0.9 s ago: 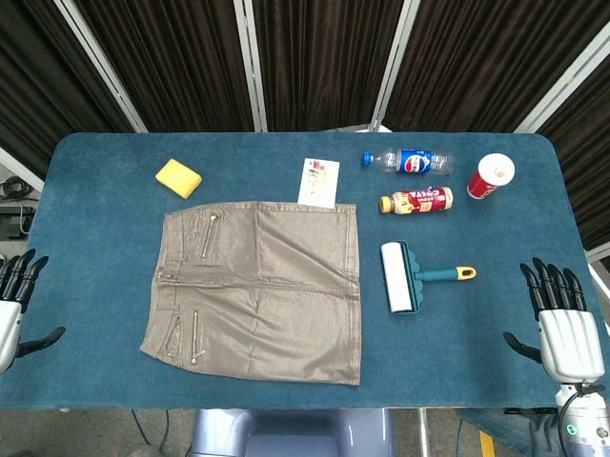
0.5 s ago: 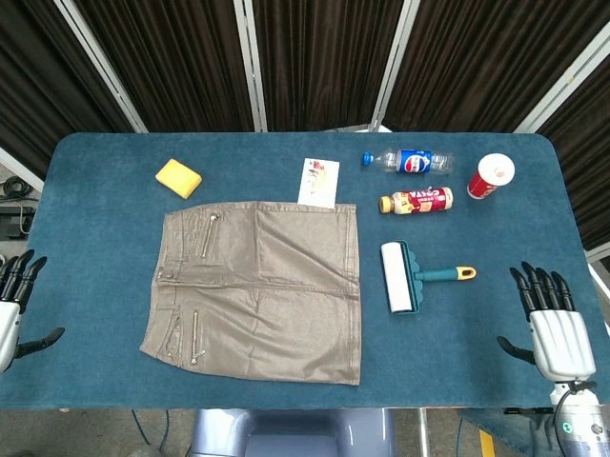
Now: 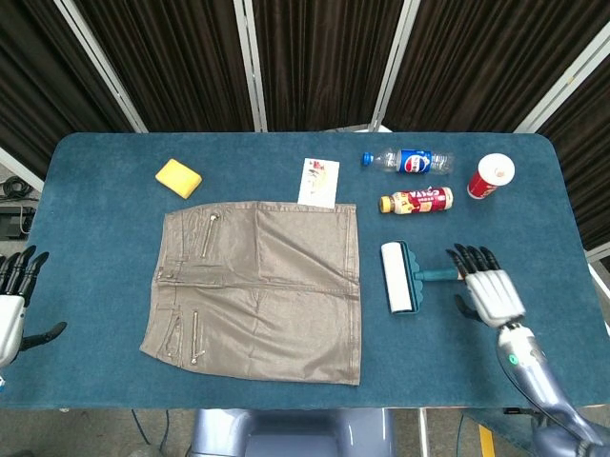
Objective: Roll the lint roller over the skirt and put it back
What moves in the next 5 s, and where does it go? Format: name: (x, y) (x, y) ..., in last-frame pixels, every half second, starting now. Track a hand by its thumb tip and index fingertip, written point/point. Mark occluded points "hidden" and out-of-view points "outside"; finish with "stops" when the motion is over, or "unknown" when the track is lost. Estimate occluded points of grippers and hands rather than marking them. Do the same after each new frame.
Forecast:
teal lint roller: (419, 276) (419, 276) (418, 271) (415, 265) (376, 270) (312, 310) (296, 319) (353, 272) (333, 294) (305, 322) (322, 308)
right robot hand: (456, 295)/(447, 249) (428, 285)/(414, 248) (432, 276)/(420, 252) (432, 268)/(422, 252) (395, 267)/(384, 253) (324, 299)/(313, 290) (306, 308)/(295, 301) (362, 265)/(353, 256) (341, 285)/(332, 277) (313, 311)/(303, 304) (328, 297)/(317, 290)

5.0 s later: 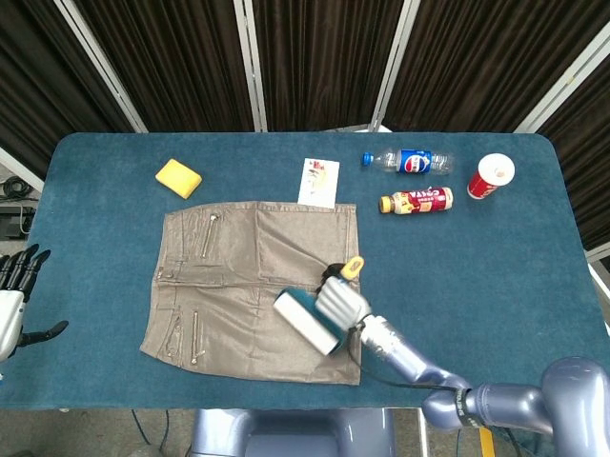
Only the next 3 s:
teal lint roller: (322, 308) (364, 280) (321, 323) (319, 320) (346, 298) (405, 271) (422, 268)
right robot hand: (328, 297)/(317, 290) (372, 272)/(362, 264) (328, 312)/(318, 305) (326, 309)/(317, 302) (355, 289)/(346, 281) (414, 267)/(406, 255) (437, 268)/(428, 242)

